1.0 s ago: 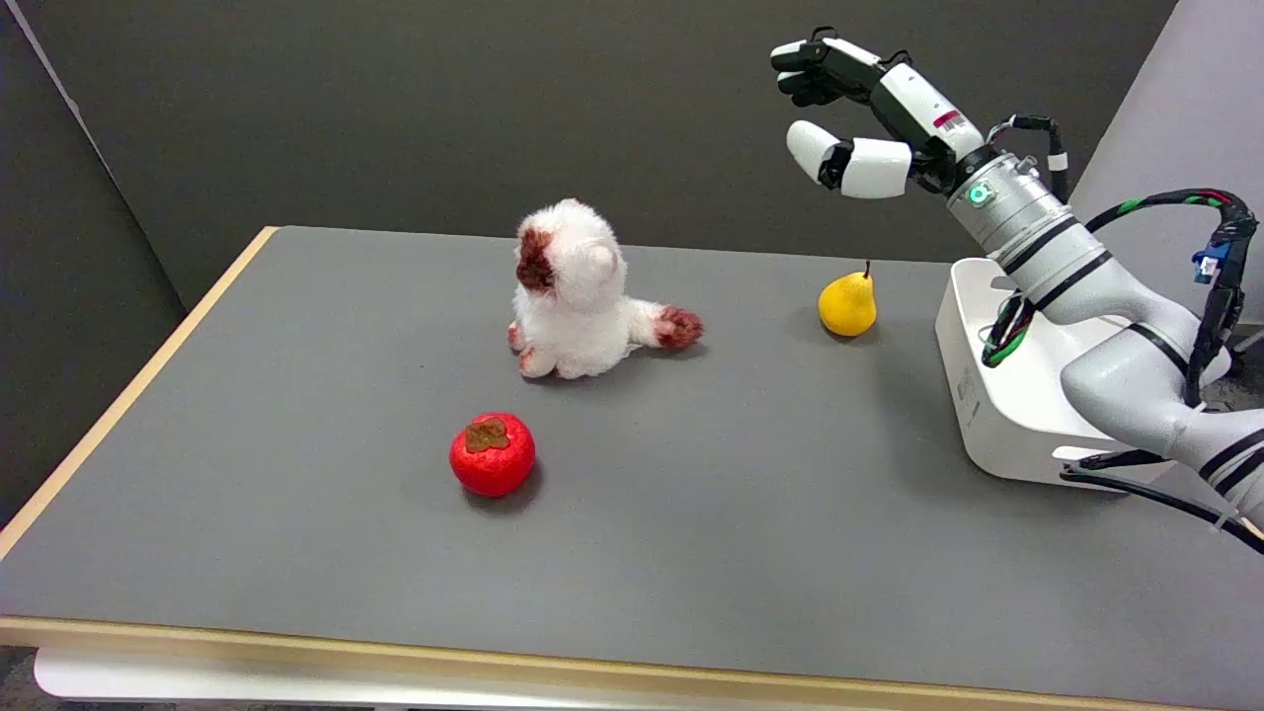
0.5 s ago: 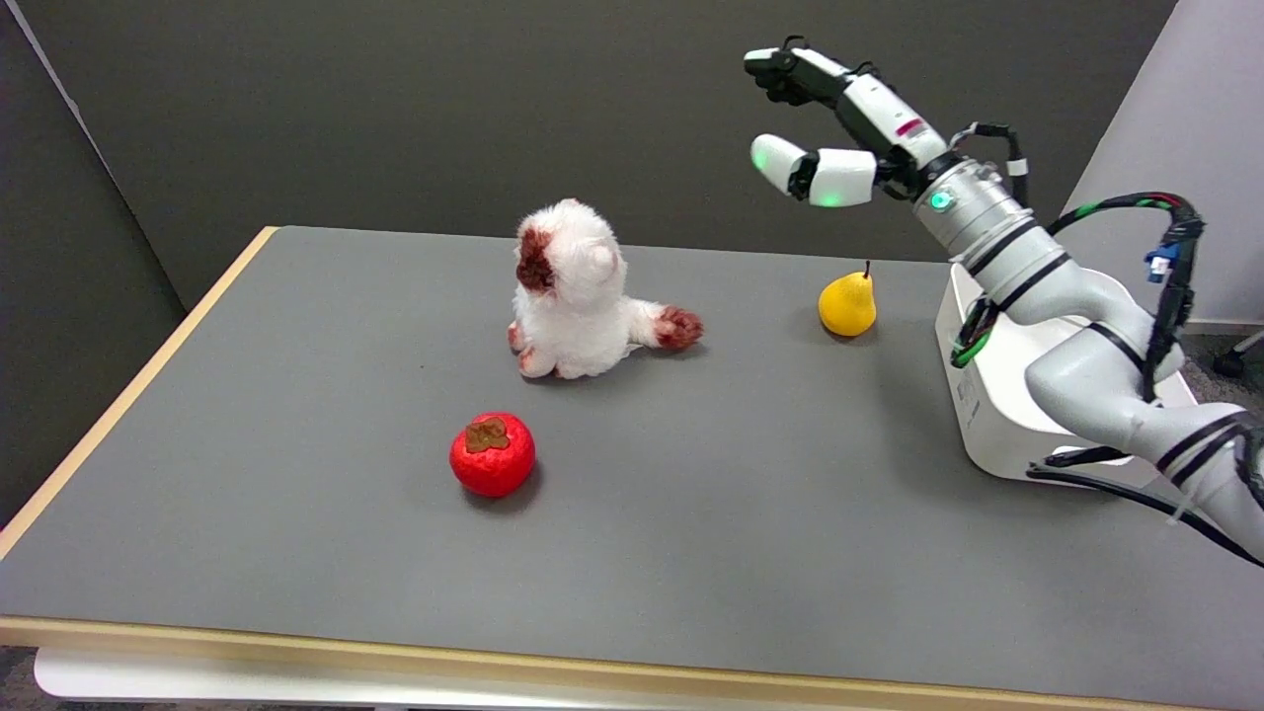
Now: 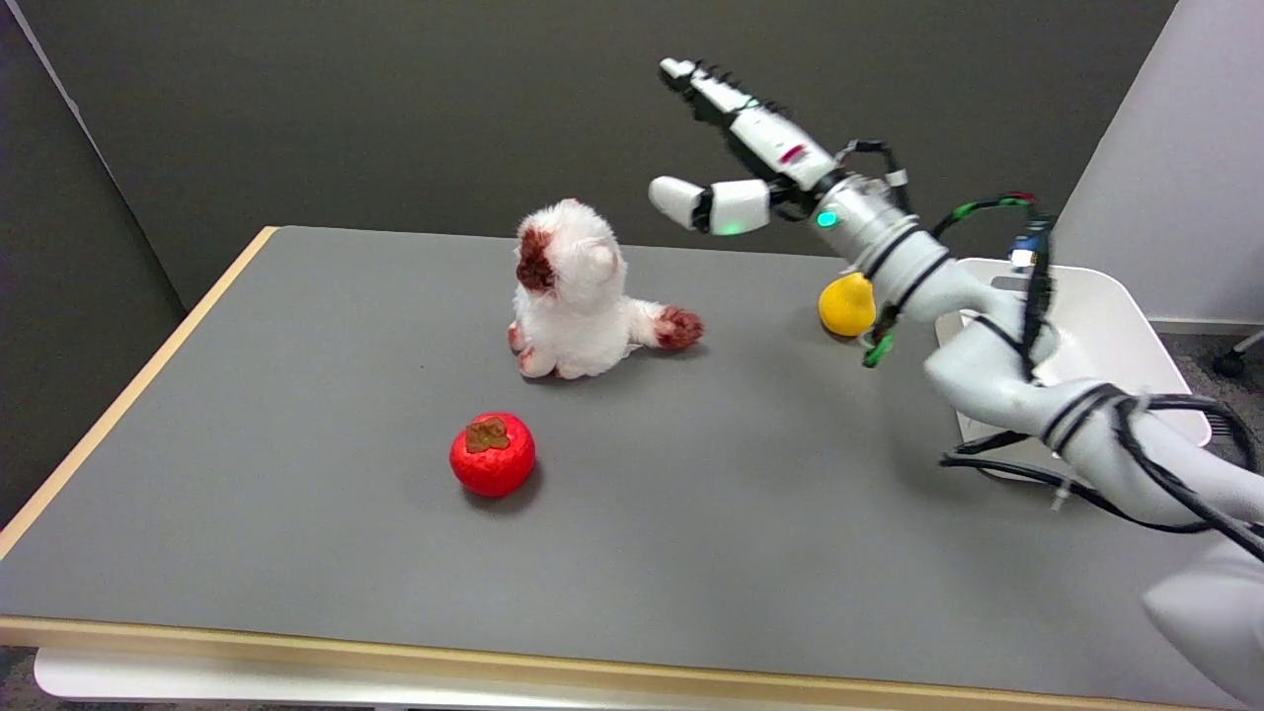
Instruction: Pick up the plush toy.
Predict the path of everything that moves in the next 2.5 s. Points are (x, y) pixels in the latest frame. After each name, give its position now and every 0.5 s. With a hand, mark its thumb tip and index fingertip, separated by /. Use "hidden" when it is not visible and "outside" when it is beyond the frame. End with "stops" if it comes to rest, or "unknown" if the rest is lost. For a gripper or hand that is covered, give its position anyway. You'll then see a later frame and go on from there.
white and brown plush cat: (585, 298) (585, 298) (585, 300) (579, 312) (592, 306) (612, 249)
five-fingered robot hand: (654, 188)/(664, 65) (563, 239)/(571, 126) (521, 275)/(525, 174) (528, 307)/(527, 229) (536, 315)/(547, 220) (557, 247)/(571, 144)

